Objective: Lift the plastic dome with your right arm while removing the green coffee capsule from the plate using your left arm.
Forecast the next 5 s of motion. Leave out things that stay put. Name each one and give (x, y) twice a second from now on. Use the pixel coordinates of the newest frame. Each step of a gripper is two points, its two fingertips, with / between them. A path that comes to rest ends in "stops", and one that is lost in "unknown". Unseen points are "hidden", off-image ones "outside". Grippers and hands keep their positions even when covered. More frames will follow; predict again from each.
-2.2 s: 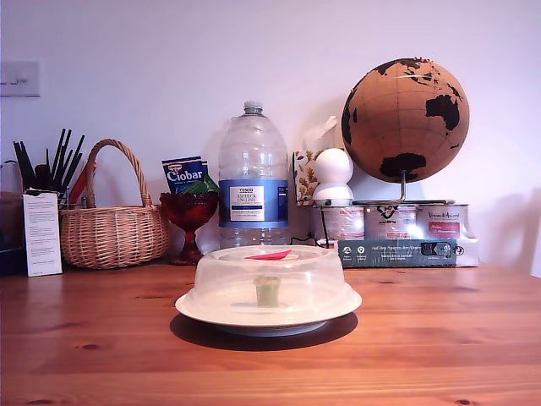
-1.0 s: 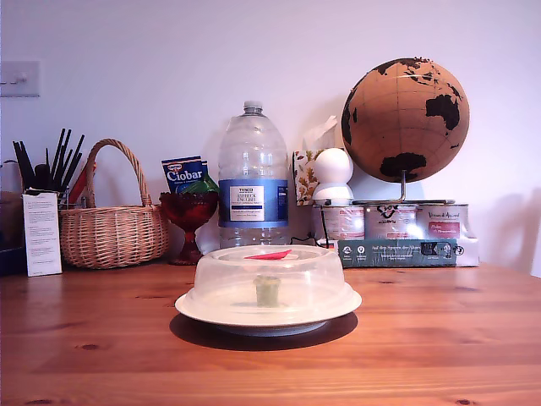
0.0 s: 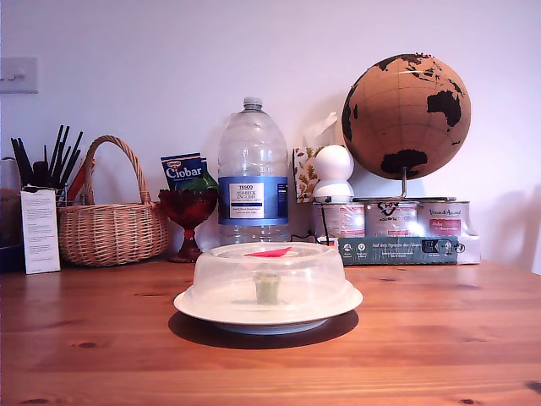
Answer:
left gripper: outside outside (35, 64)/(34, 66) (62, 95)/(60, 97) (88, 126)/(86, 127) (114, 135)/(112, 137) (141, 131)/(139, 133) (167, 126)/(166, 129) (175, 117)/(173, 122) (180, 146)/(177, 150) (183, 166)/(179, 169)
right gripper: outside outside (404, 8)/(408, 14) (354, 71)/(366, 83) (304, 133)/(324, 153) (281, 168)/(305, 189) (276, 185)/(300, 204) (270, 202)/(296, 219) (277, 188)/(302, 203) (270, 215)/(296, 230) (264, 239)/(286, 250)

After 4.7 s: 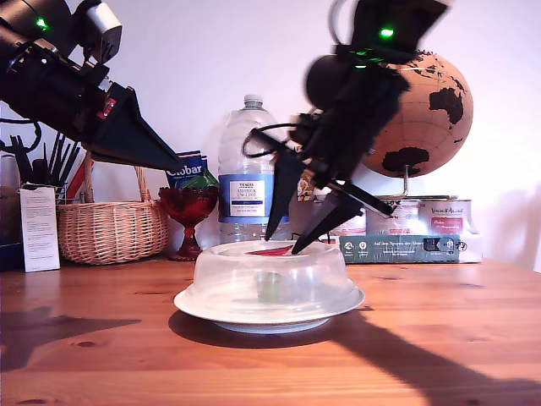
clear plastic dome with red tab: (269, 282) (264, 281) (259, 280) (256, 279) (255, 275) (251, 247) (272, 206) (284, 278) stops
left gripper: (183, 166)/(179, 169) (183, 166)/(179, 169) (183, 166)/(179, 169) (183, 166)/(179, 169) (182, 166)/(178, 170) (180, 175)/(175, 179) (173, 208)/(168, 216) (183, 227)/(178, 234) (177, 239)/(172, 250) stops
right gripper: (266, 239)/(292, 254) (263, 238)/(283, 248) (260, 237)/(273, 242) (258, 235)/(264, 237) (258, 227)/(264, 230) (260, 193)/(265, 194) (272, 157)/(278, 159) (297, 126)/(301, 128) (268, 200)/(293, 208) (260, 207)/(286, 214) (258, 217)/(284, 222)

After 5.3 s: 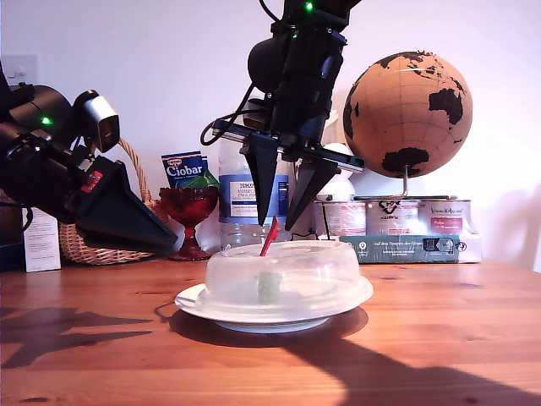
clear plastic dome with red tab: (284, 278) (284, 278) (282, 280) (279, 282) (284, 278) (276, 250) (278, 230) (290, 223) (308, 220) (340, 220) (355, 220)
left gripper: (176, 239)/(172, 251) (176, 239)/(172, 251) (176, 239)/(172, 251) (176, 239)/(172, 251) (176, 239)/(172, 251) (176, 239)/(172, 251) (182, 241)/(177, 251) (193, 245)/(186, 251) (214, 240)/(208, 243) (243, 257)/(238, 256) (268, 275)/(261, 272)
right gripper: (261, 225)/(287, 230) (259, 236)/(282, 241) (259, 241)/(276, 245) (260, 241)/(270, 244) (264, 238)/(275, 240) (259, 212)/(269, 214) (263, 195)/(272, 196) (275, 190)/(284, 191) (293, 188)/(301, 189) (324, 188)/(333, 189) (339, 188)/(348, 189)

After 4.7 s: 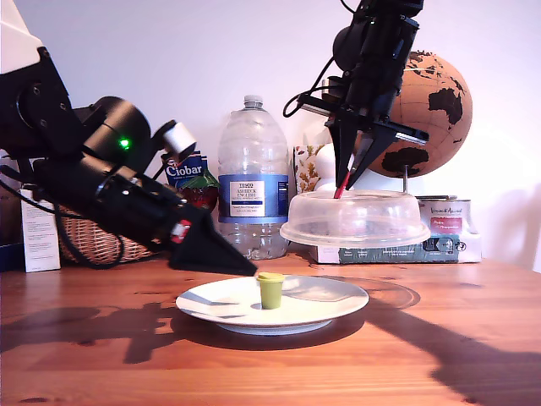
clear plastic dome with red tab: (355, 220) (356, 220) (353, 220) (349, 220) (347, 220) (347, 220) (334, 220) (314, 221) (300, 228) (287, 238) (281, 252)
green coffee capsule: (271, 290) (273, 291) (274, 292) (274, 292) (267, 289) (233, 249) (165, 250) (135, 264) (129, 270) (125, 274) (123, 277)
left gripper: (255, 271)/(249, 269) (276, 278)/(268, 273) (288, 283)/(280, 277) (285, 285)/(281, 278) (277, 282)/(274, 277) (241, 242)/(239, 238) (172, 243)/(171, 239) (144, 259)/(146, 255) (139, 265)/(140, 261) (135, 269)/(137, 264) (133, 271)/(134, 267)
right gripper: (338, 188)/(347, 189) (339, 188)/(348, 189) (337, 188)/(346, 189) (333, 188)/(342, 189) (330, 188)/(340, 189) (330, 188)/(340, 189) (318, 187)/(327, 189) (299, 187)/(308, 189) (284, 193)/(293, 195) (271, 202)/(280, 203) (262, 213)/(272, 215)

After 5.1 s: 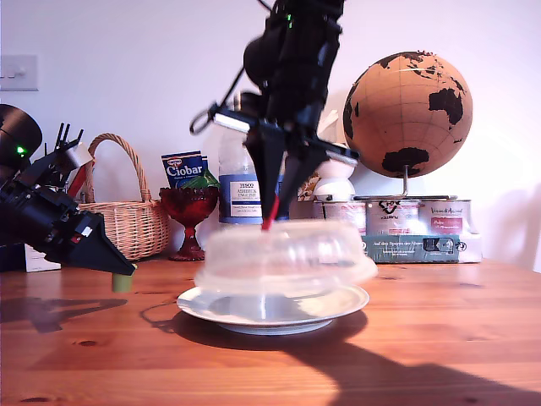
clear plastic dome with red tab: (285, 258) (280, 261) (267, 261) (265, 261) (273, 279) stops
green coffee capsule: (123, 277) (123, 277) (123, 277) (123, 277) (123, 277) (123, 277) (123, 277) (121, 280) (115, 291) stops
left gripper: (133, 271)/(134, 267) (133, 271)/(134, 267) (133, 271)/(134, 267) (133, 271)/(134, 267) (133, 271)/(134, 267) (133, 271)/(134, 267) (133, 271)/(134, 267) (131, 273)/(133, 269) (126, 275)/(129, 271) (132, 236)/(136, 233) (125, 157)/(127, 155)
right gripper: (265, 218)/(274, 220) (261, 222)/(271, 224) (250, 221)/(260, 222) (249, 221)/(260, 222) (255, 239)/(265, 241) (254, 243)/(268, 245) (249, 238)/(277, 243) (237, 200)/(263, 207) (229, 172)/(255, 180) (236, 170)/(257, 177) (266, 153)/(271, 155)

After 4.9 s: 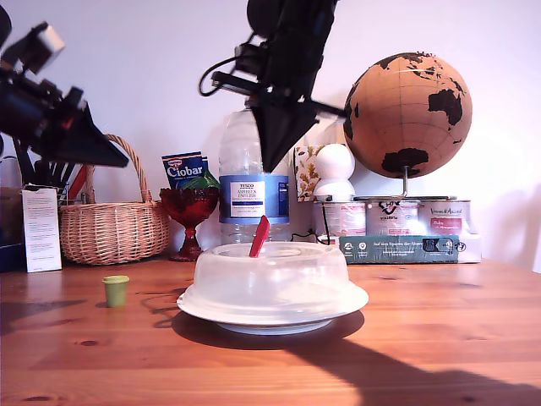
clear plastic dome with red tab: (272, 282) (272, 282) (272, 282) (272, 282) (272, 282) (259, 281) stops
white plate: (273, 304) (273, 304) (273, 304) (273, 304) (273, 304) (260, 302) stops
left gripper: (125, 163)/(128, 162) (124, 130)/(126, 129) (134, 125)/(135, 123) (144, 119)/(145, 118) (150, 116)/(151, 114) (155, 113)/(156, 112) (156, 116)/(158, 115) (161, 117)/(162, 115) (194, 110)/(196, 108) (193, 81)/(195, 80) (169, 38)/(171, 36)
right gripper: (265, 171)/(270, 173) (271, 84)/(276, 85) outside outside (273, 12)/(277, 14) (264, 63)/(268, 67) (249, 101)/(253, 104) (260, 89)/(265, 93) (262, 87)/(267, 92) (273, 61)/(278, 66) (291, 18)/(296, 23)

